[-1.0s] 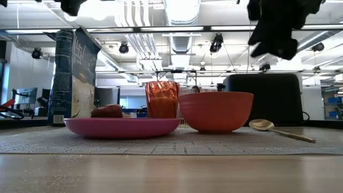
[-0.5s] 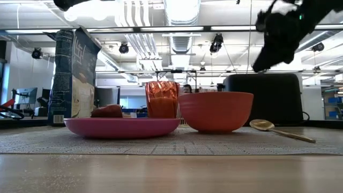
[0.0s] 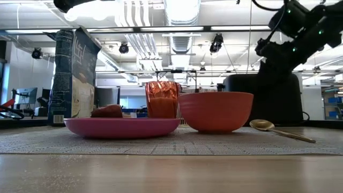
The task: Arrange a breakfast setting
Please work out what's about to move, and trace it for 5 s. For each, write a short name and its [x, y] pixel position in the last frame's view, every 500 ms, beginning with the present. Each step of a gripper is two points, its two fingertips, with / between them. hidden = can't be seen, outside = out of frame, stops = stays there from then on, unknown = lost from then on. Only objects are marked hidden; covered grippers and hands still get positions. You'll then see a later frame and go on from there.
robot's left gripper: outside outside outside [103, 2]/outside [91, 21]/[89, 14] [89, 53]/[87, 49] stops
robot's right gripper: [248, 86]/[249, 88] [251, 99]/[252, 102] [254, 104]/[255, 106] [254, 105]/[256, 107] [252, 91]/[254, 94] [254, 61]/[254, 66] [261, 42]/[261, 47] [263, 39]/[262, 44] [262, 40]/[262, 46] stops

